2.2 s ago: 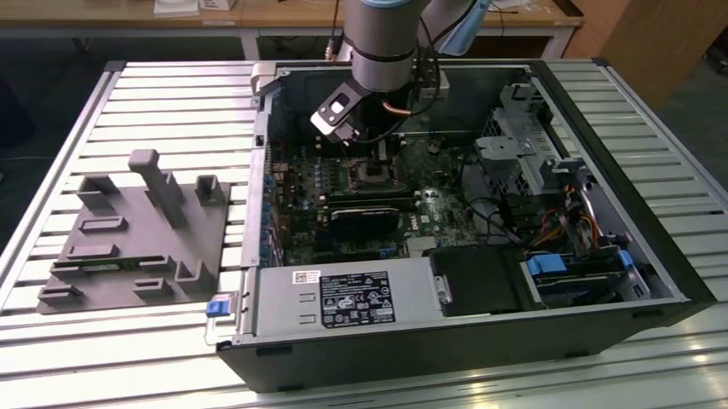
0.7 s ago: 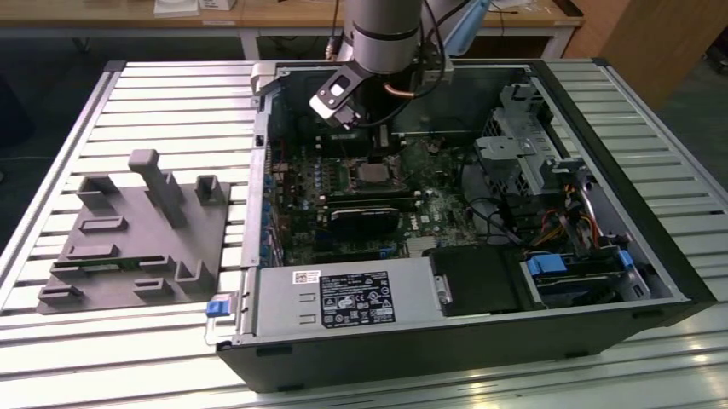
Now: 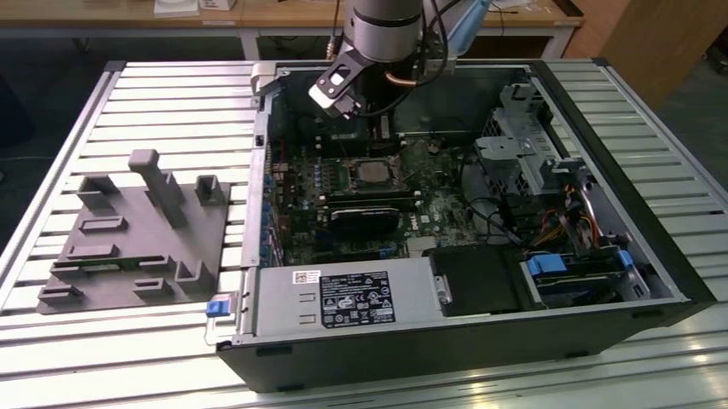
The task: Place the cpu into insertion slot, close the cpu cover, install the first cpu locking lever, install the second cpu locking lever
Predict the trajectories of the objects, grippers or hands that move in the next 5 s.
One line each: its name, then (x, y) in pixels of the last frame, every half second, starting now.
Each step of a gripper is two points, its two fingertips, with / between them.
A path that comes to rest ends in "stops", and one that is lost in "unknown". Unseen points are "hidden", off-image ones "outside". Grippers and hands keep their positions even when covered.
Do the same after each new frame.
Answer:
gripper: (376, 160)/(376, 160) (376, 160)/(376, 160) (376, 160)/(376, 160) (376, 159)/(376, 159) (376, 157)/(376, 157) (376, 156)/(376, 156) (378, 156)/(378, 156) (385, 156)/(385, 156) (394, 156)/(394, 155) (402, 155)/(402, 155) (407, 155)/(407, 154)

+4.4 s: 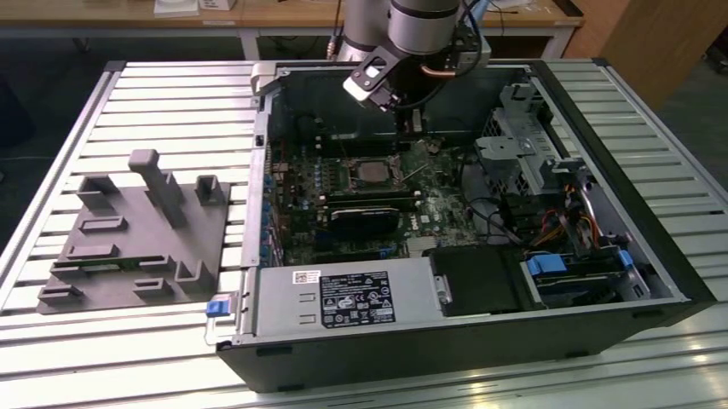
gripper: (401, 155)/(401, 155) (406, 155)/(406, 155) (407, 153)/(407, 152) (407, 152)/(407, 151) (414, 151)/(414, 151) (425, 151)/(425, 150) (434, 150)/(434, 150) (438, 151)/(438, 151) (437, 155)/(437, 154) stops

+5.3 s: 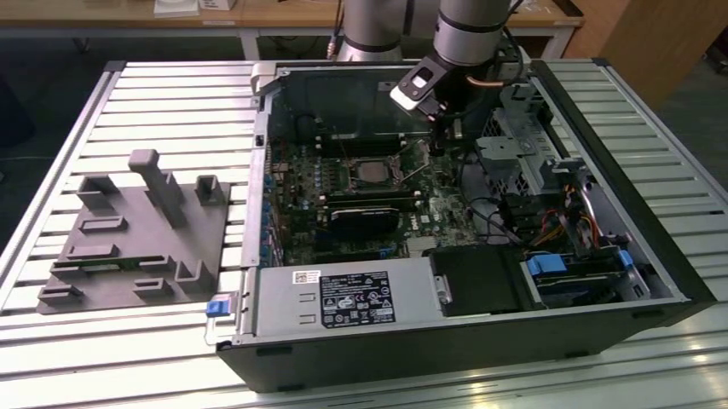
metal CPU socket cover: (413, 160) (409, 159) (405, 159) (401, 158) (396, 157) (384, 164) (374, 172) stops
gripper: (435, 159)/(434, 159) (429, 160)/(429, 159) (423, 160)/(423, 160) (415, 160)/(415, 160) (407, 161)/(407, 161) (401, 161)/(401, 161) (397, 161)/(397, 161) (392, 162)/(392, 162) (386, 163)/(386, 163) (381, 165)/(381, 165) (378, 166)/(378, 166)

